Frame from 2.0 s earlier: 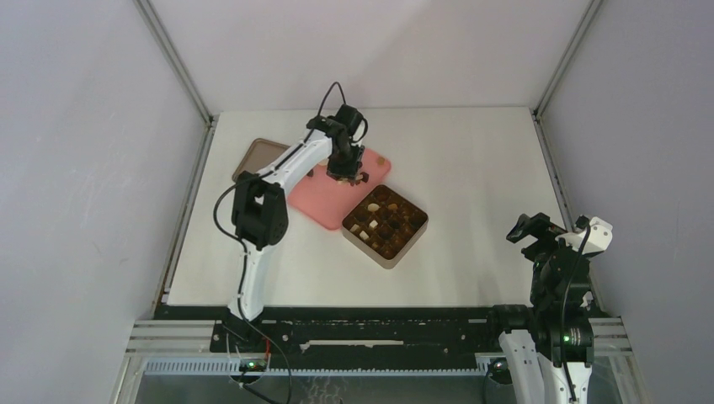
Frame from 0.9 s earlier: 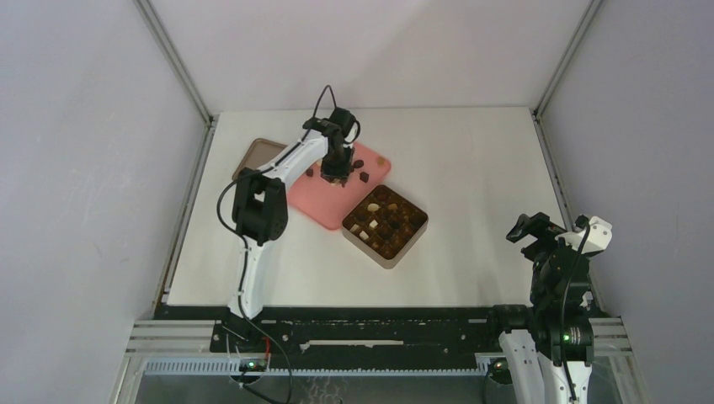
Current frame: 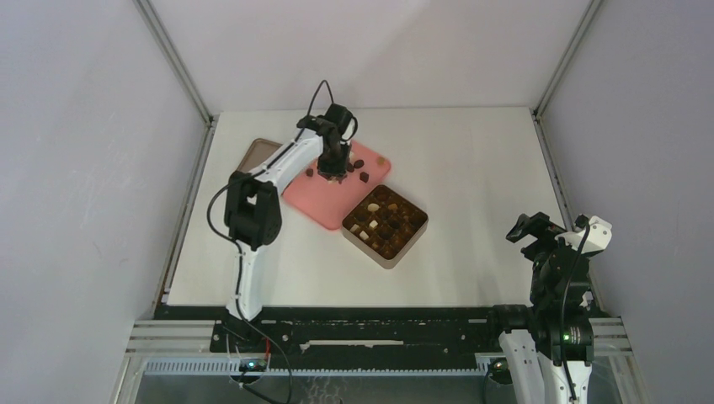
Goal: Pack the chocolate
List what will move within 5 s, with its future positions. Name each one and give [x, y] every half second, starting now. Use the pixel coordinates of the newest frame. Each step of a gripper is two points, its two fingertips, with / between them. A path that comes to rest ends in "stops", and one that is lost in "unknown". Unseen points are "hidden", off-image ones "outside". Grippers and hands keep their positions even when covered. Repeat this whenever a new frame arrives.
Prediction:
wooden tongs: [334, 177] [327, 183] [335, 182] [329, 184] [324, 186] [327, 186] [338, 187] [336, 187] [329, 190] [319, 204] [315, 205]
robot's left gripper: [332, 180]/[339, 181] [325, 184]/[335, 186] [329, 184]/[339, 187] [332, 185]/[339, 187] [325, 191]/[332, 192] [324, 189]/[331, 191] [341, 191]/[347, 193] [335, 175]/[342, 177] [329, 189]/[335, 190] [322, 207]/[328, 208] [314, 208]/[323, 211]

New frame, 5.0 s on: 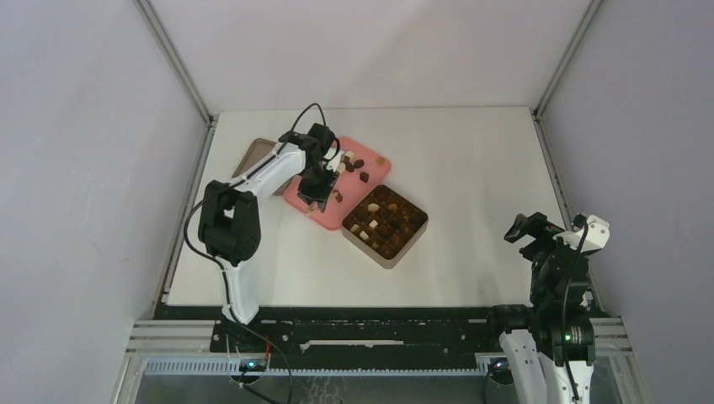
wooden tongs: [315, 204] [320, 198] [325, 196] [319, 202] [314, 207] [317, 213] [320, 219] [315, 219] [312, 219] [312, 221] [314, 215]
robot's left gripper: [314, 207]/[323, 210] [316, 200]/[326, 205] [319, 201]/[328, 207] [321, 206]/[328, 209] [310, 211]/[319, 215] [316, 217]/[326, 220] [318, 225]/[327, 226] [314, 225]/[321, 226] [318, 219]/[325, 219] [311, 223]/[318, 223] [315, 217]/[324, 217]

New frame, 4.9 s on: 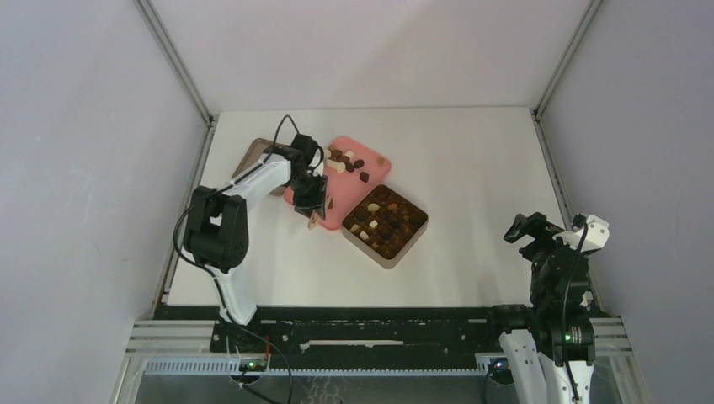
wooden tongs: [314, 215] [314, 215] [312, 217] [309, 216] [306, 214] [332, 217] [357, 219] [375, 221] stops
robot's left gripper: [315, 218]/[324, 218] [317, 216]/[327, 217] [312, 221]/[320, 221] [310, 215]/[317, 213] [308, 215]/[314, 213] [323, 223]/[329, 224] [356, 220]/[362, 224] [372, 226]/[377, 231] [373, 225]/[378, 230] [369, 223]/[375, 229] [366, 215]/[375, 223]
robot's right gripper: [520, 215]/[554, 233] [520, 215]/[554, 233] [520, 215]/[554, 233] [520, 215]/[554, 233] [517, 215]/[551, 232] [472, 205]/[498, 216] [427, 199]/[441, 213] [395, 196]/[405, 209] [391, 199]/[393, 204] [389, 204]/[390, 206] [388, 203]/[388, 205]

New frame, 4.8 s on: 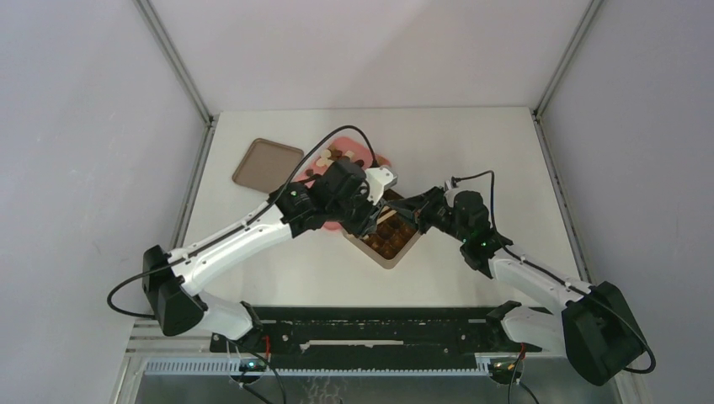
wooden tongs: [379, 220] [379, 218] [378, 216] [363, 211] [324, 207] [306, 203] [310, 197] [312, 196] [305, 197] [314, 198] [345, 208]
brown rectangular chocolate: hidden hidden hidden hidden hidden [320, 196] [320, 196] [319, 197] [315, 197] [325, 196] [356, 207]
robot's left gripper: [367, 219]/[374, 227] [368, 213]/[376, 221] [369, 215]/[376, 222] [358, 212]/[365, 217] [323, 204]/[331, 207] [303, 204]/[313, 206] [307, 199]/[317, 201] [310, 200]/[319, 201] [303, 202]/[310, 202] [313, 199]/[319, 198] [346, 213]/[352, 213]
robot's right gripper: [388, 204]/[388, 206] [388, 202]/[388, 205] [386, 202]/[386, 205] [406, 193]/[408, 206] [468, 191]/[481, 208] [503, 204]/[529, 219] [512, 210]/[541, 226] [513, 213]/[544, 230] stops

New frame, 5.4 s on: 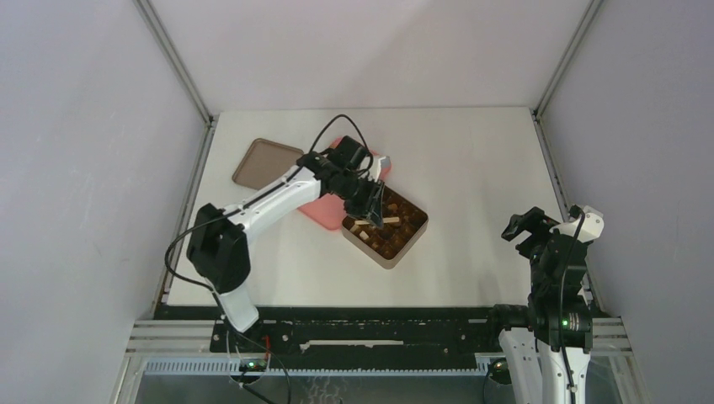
wooden tongs: [377, 221] [389, 227] [389, 227] [382, 221] [347, 193] [340, 176] [348, 173] [351, 175] [347, 172] [347, 188] [373, 218]
dark square chocolate: hidden hidden hidden hidden [364, 176] [364, 176] [363, 177] [362, 178] [357, 174] [360, 189] [385, 220]
robot's left gripper: [375, 225]/[382, 226] [388, 230]/[394, 232] [385, 230]/[393, 233] [380, 225]/[389, 228] [333, 192]/[342, 193] [342, 177]/[351, 178] [352, 174]/[361, 176] [352, 179]/[359, 181] [347, 176]/[355, 179] [344, 188]/[353, 191] [372, 223]/[380, 228]

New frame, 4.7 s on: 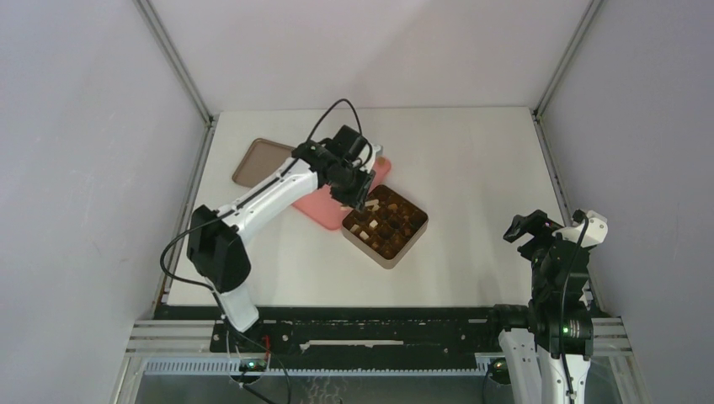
wooden tongs: [359, 205] [383, 227] [390, 240] [377, 232] [354, 212] [332, 192] [330, 178] [333, 175] [334, 175] [330, 187] [325, 206]
dark square chocolate: [371, 208] [394, 230] [401, 242] stops
white chocolate: hidden [340, 167] [340, 167] hidden hidden hidden hidden hidden hidden hidden [339, 198]
robot's left gripper: [354, 206]/[362, 209] [383, 231]/[391, 237] [383, 241]/[390, 247] [383, 238]/[392, 245] [372, 231]/[381, 238] [335, 195]/[345, 198] [325, 179]/[335, 180] [330, 180]/[339, 181] [333, 178]/[341, 179] [326, 182]/[334, 183] [320, 209]/[328, 210]

